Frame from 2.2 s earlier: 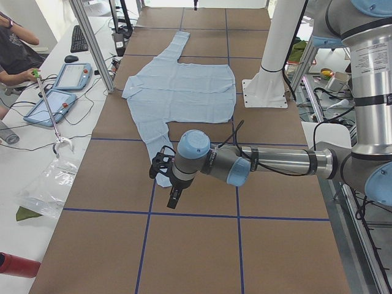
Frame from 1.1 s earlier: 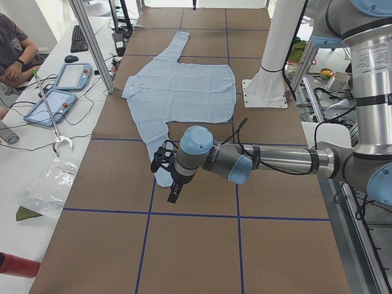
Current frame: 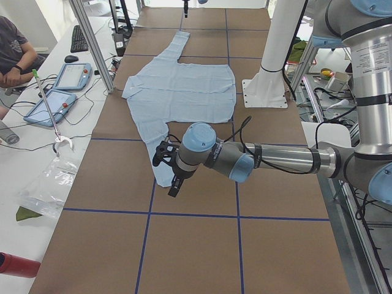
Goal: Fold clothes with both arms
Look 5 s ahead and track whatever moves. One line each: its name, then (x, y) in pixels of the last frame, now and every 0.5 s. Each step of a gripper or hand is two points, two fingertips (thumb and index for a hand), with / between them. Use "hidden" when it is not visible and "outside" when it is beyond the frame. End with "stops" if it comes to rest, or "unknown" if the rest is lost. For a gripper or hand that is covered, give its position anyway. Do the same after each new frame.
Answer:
robot's right gripper: (188, 17)/(188, 13) (180, 25)/(180, 21) (179, 31)/(178, 26) (179, 32)/(178, 28) (180, 33)/(179, 29) (180, 32)/(180, 32) (178, 28)/(178, 28) (178, 32)/(178, 32) (174, 49)/(174, 49) (159, 71)/(159, 71) (156, 82)/(156, 82)

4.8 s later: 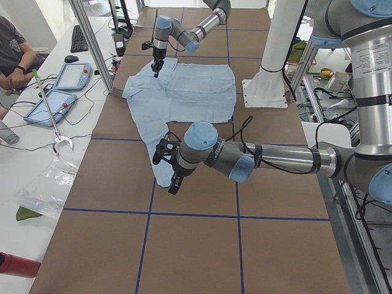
robot's left gripper: (171, 189)/(179, 169) (171, 189)/(179, 169) (170, 186)/(176, 166) (158, 182)/(162, 163) (156, 187)/(159, 170) (162, 186)/(163, 175) (162, 188)/(163, 177) (162, 188)/(164, 178) (164, 183)/(164, 180) (159, 151)/(159, 151) (164, 99)/(164, 99)
robot's right gripper: (156, 78)/(156, 78) (156, 86)/(156, 86) (157, 89)/(158, 88) (154, 89)/(161, 86) (162, 72)/(170, 70) (170, 55)/(176, 53) (171, 54)/(177, 51) (171, 53)/(177, 51) (172, 54)/(178, 51) (172, 52)/(178, 49) (172, 45)/(177, 42)

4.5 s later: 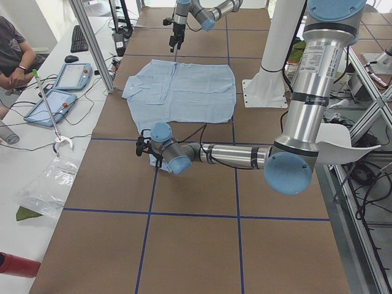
light blue shirt: (175, 100) (177, 98) (178, 95) stops
robot's left gripper: (159, 149)/(159, 148) (164, 97)/(164, 97) (162, 73)/(162, 73) (166, 67)/(166, 67) (169, 67)/(169, 67) (172, 67)/(170, 59) (181, 82)/(178, 70) (175, 97)/(176, 85) (172, 99)/(173, 87) stops
robot's right gripper: (172, 52)/(178, 49) (173, 45)/(177, 41) (175, 35)/(178, 30) (176, 33)/(179, 28) (177, 33)/(179, 28) (179, 33)/(182, 29) (191, 47)/(196, 44) (212, 61)/(217, 56) (223, 66)/(227, 60) (227, 67)/(229, 63) (226, 68)/(228, 64)

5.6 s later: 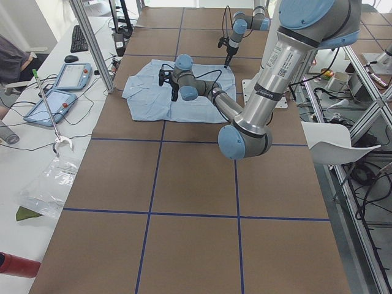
hand on the left: outside outside (38, 65)/(43, 66) (35, 68)/(40, 69) (32, 71)/(37, 72) (29, 74)/(34, 76) (28, 75)/(32, 77) (27, 77)/(31, 79) stops
robot's left gripper: (172, 100)/(173, 87) (172, 100)/(173, 88) (182, 103)/(181, 90) (213, 110)/(209, 98) (228, 117)/(224, 107) (230, 121)/(226, 113) (229, 123)/(225, 116) (225, 120)/(225, 120) (228, 109)/(228, 109) (238, 96)/(237, 96) (225, 90)/(224, 90)
robot's right gripper: (225, 68)/(226, 65) (225, 67)/(225, 67) (224, 66)/(224, 66) (223, 64)/(223, 64) (223, 63)/(223, 63) (223, 63)/(223, 63) (223, 63)/(223, 63) (223, 63)/(223, 63) (224, 60)/(224, 60) (227, 54)/(227, 54) (218, 50)/(218, 50)

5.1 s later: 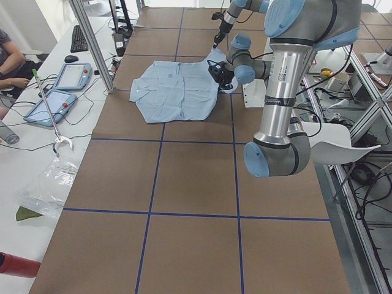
light blue shirt: (179, 89) (175, 90) (171, 91) (166, 91) (166, 92) stops
hand on the left: (26, 79)/(29, 81) (26, 79)/(29, 81) (26, 79)/(29, 80) (25, 73)/(29, 75) (19, 75)/(23, 79) (12, 78)/(16, 82) (9, 79)/(12, 84) (9, 79)/(13, 84) (9, 80)/(13, 84) (9, 80)/(13, 85) (7, 68)/(12, 73)
hand on the right: outside outside outside outside outside (2, 81)/(4, 87) (2, 81)/(4, 87) (2, 81)/(4, 87) (2, 81)/(4, 88) (2, 81)/(4, 88) (4, 72)/(6, 78)
robot's left gripper: (221, 90)/(221, 90) (204, 87)/(204, 87) (183, 92)/(183, 91) (163, 98)/(162, 98) (152, 104)/(151, 104) (148, 110)/(148, 109) (145, 111)/(145, 111) (142, 114)/(142, 114) (142, 115)/(142, 115) (143, 116)/(140, 110) (143, 112)/(140, 107)
robot's right gripper: (216, 49)/(216, 49) (201, 41)/(201, 41) (187, 44)/(187, 44) (173, 46)/(173, 46) (163, 52)/(163, 52) (159, 56)/(159, 56) (156, 56)/(156, 56) (156, 57)/(156, 57) (156, 58)/(156, 58) (154, 59)/(158, 57) (166, 58)/(173, 56)

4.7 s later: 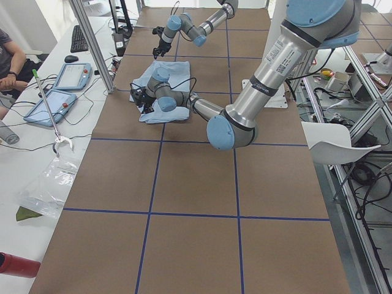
light blue shirt: (163, 93) (163, 93) (163, 93) (165, 91) (169, 88) (175, 85) (195, 80) (212, 76) stops
hand on the left: (9, 80)/(13, 85) (7, 62)/(12, 68) (4, 46)/(10, 53) (3, 51)/(8, 56) (5, 53)/(10, 57) (6, 55)/(12, 59) (6, 61)/(16, 67) (7, 67)/(19, 73) outside outside outside
hand on the right: (2, 81)/(4, 88) (5, 67)/(7, 74) (7, 54)/(8, 61) (4, 56)/(4, 63) (6, 58)/(6, 65) (8, 61)/(8, 68) (14, 70)/(13, 78) (19, 77)/(17, 86) (13, 75)/(11, 82) (10, 74)/(8, 80) (8, 73)/(5, 79)
robot's left gripper: (143, 114)/(140, 108) (143, 112)/(140, 106) (143, 112)/(140, 106) (143, 114)/(140, 108) (143, 114)/(141, 108) (145, 109)/(142, 103) (157, 95)/(154, 89) (182, 89)/(178, 81) (206, 95)/(200, 86) (214, 102)/(207, 94) (213, 104)/(206, 97)
robot's right gripper: (154, 58)/(160, 57) (173, 58)/(179, 55) (183, 63)/(189, 60) (185, 64)/(189, 61) (188, 61)/(188, 61) (211, 55)/(211, 55) (244, 56)/(244, 56) (252, 56)/(254, 53) (223, 53)/(231, 47) (195, 47)/(203, 42) (189, 46)/(196, 40)

